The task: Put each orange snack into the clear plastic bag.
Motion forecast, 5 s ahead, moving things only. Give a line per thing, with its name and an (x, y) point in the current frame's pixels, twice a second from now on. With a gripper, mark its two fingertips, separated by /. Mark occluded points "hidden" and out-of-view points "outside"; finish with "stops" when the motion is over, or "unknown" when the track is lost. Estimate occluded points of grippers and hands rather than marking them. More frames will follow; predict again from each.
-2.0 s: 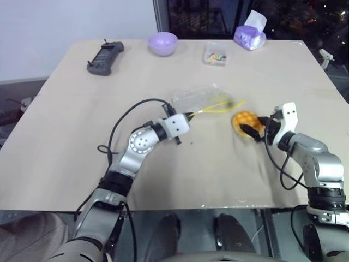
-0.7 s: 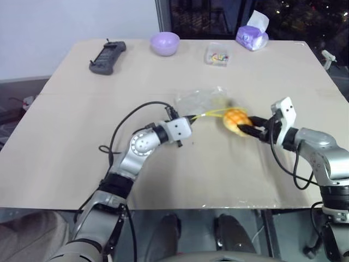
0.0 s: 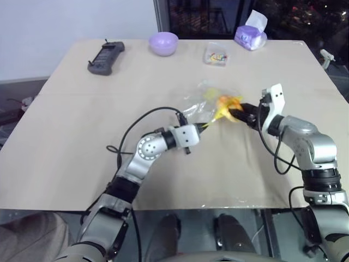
round orange waffle-patterned bun: (229, 108) (224, 112) (227, 111) (226, 113) (226, 113) (227, 112) (222, 103) (212, 97) (205, 102) stops
clear plastic bag with yellow zipper: (210, 103) (210, 108) (213, 107) (215, 107) (215, 107) (215, 106) (214, 98) (211, 91) (206, 96) stops
left gripper: (208, 123)/(208, 125) (209, 123)/(210, 124) (211, 121)/(212, 123) (211, 117)/(212, 119) (210, 118)/(211, 119) (208, 116)/(208, 118) (201, 91)/(202, 93) (195, 67)/(196, 69) (195, 72)/(196, 74) (194, 73)/(196, 75) (196, 77)/(197, 79)
right gripper: (228, 110)/(238, 104) (219, 111)/(230, 103) (223, 116)/(237, 105) (243, 140)/(255, 123) (241, 123)/(252, 110) (247, 114)/(250, 110) (258, 94)/(260, 91) (257, 86)/(262, 79) (235, 104)/(247, 89) (223, 117)/(234, 103) (210, 87)/(221, 65)

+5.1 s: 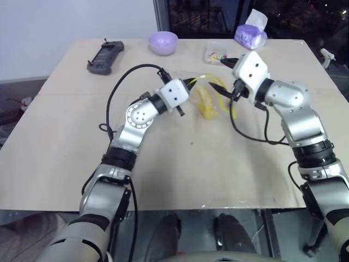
round orange waffle-patterned bun: (205, 102) (205, 103) (206, 103) (206, 103) (206, 102) (205, 101) (207, 98) (215, 93) (220, 82) (213, 120) (212, 126)
clear plastic bag with yellow zipper: (207, 97) (207, 97) (207, 97) (207, 97) (207, 97) (207, 95) (208, 91) (212, 87) (220, 75) (208, 117) (205, 133)
left gripper: (196, 77)/(197, 80) (195, 77)/(196, 79) (195, 75)/(196, 78) (195, 75)/(196, 77) (196, 75)/(197, 77) (194, 70)/(195, 73) (189, 62)/(191, 67) (188, 62)/(190, 66) (198, 52)/(200, 55) (188, 118)/(189, 121) (170, 144)/(176, 152)
right gripper: (208, 82)/(220, 60) (201, 82)/(208, 64) (198, 79)/(201, 66) (197, 77)/(199, 67) (199, 77)/(201, 69) (204, 75)/(204, 72) (218, 75)/(219, 71) (244, 75)/(245, 71) (250, 63)/(251, 60) (238, 130)/(239, 127) (256, 153)/(262, 142)

